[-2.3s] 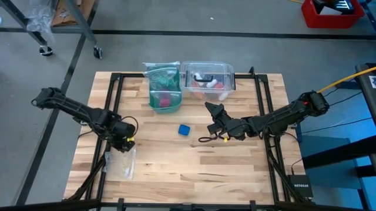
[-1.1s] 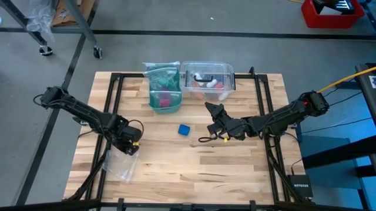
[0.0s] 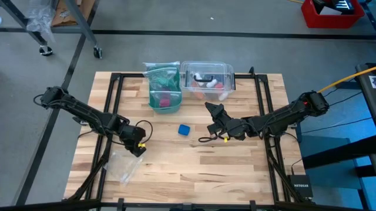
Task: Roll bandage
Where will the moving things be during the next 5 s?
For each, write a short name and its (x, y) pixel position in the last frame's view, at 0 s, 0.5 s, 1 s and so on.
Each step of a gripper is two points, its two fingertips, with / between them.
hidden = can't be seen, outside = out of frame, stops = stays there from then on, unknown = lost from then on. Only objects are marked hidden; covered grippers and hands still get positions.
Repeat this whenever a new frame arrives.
clear plastic zip bag: (123, 166) (123, 167) (123, 170) (123, 171) (123, 174) (125, 178) (131, 181) (168, 162) (182, 145) (186, 133) (187, 130)
robot's left gripper: (139, 154)/(140, 155) (124, 149)/(129, 153) (117, 158)/(122, 162) (122, 159)/(126, 163) (123, 162)/(126, 166) (126, 170)/(127, 173) (134, 174)/(134, 174) (166, 152)/(166, 152) (176, 145)/(176, 145) (180, 127)/(180, 127) (180, 123)/(180, 123)
robot's right gripper: (207, 106)/(206, 103) (207, 106)/(206, 103) (207, 106)/(206, 103) (207, 106)/(206, 103) (206, 106)/(206, 103) (204, 109)/(204, 106) (204, 109)/(204, 106) (204, 109)/(204, 105) (200, 113)/(202, 108) (192, 118)/(194, 112) (192, 126)/(192, 119)

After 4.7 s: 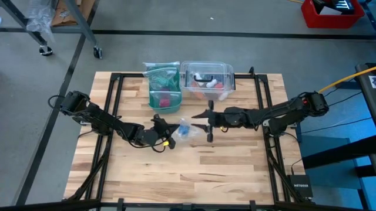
clear plastic zip bag: (187, 130) (187, 129) (186, 129) (186, 129) (186, 129) (186, 129) (187, 131) (191, 138) (192, 142) (190, 142) (188, 141)
robot's left gripper: (180, 125)/(180, 125) (181, 123)/(181, 123) (181, 122)/(181, 122) (181, 122)/(181, 122) (181, 124)/(181, 124) (181, 123)/(181, 123) (183, 127)/(184, 128) (185, 132)/(187, 139) (185, 141)/(185, 149) (182, 132)/(184, 141) (182, 132)/(183, 141)
robot's right gripper: (192, 124)/(192, 118) (192, 127)/(192, 120) (192, 127)/(192, 121) (192, 128)/(192, 121) (192, 125)/(192, 118) (192, 126)/(193, 120) (193, 124)/(193, 123) (195, 128)/(195, 128) (195, 135)/(195, 135) stops

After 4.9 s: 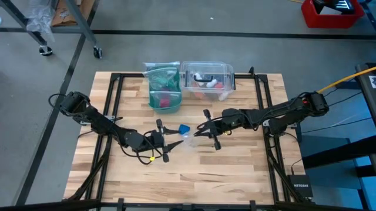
robot's left gripper: (182, 132)/(183, 140) (182, 134)/(183, 139) (182, 135)/(183, 137) (185, 133)/(186, 138) (184, 138)/(184, 141) (185, 138)/(185, 139) (185, 139)/(185, 139) (185, 138)/(185, 138) (188, 132)/(188, 132) stops
robot's right gripper: (194, 135)/(194, 135) (194, 135)/(194, 135) (194, 135)/(194, 135) (194, 135)/(194, 135) (194, 135)/(194, 135) (194, 135)/(194, 135) (194, 134)/(193, 131) (193, 137)/(191, 129) stops

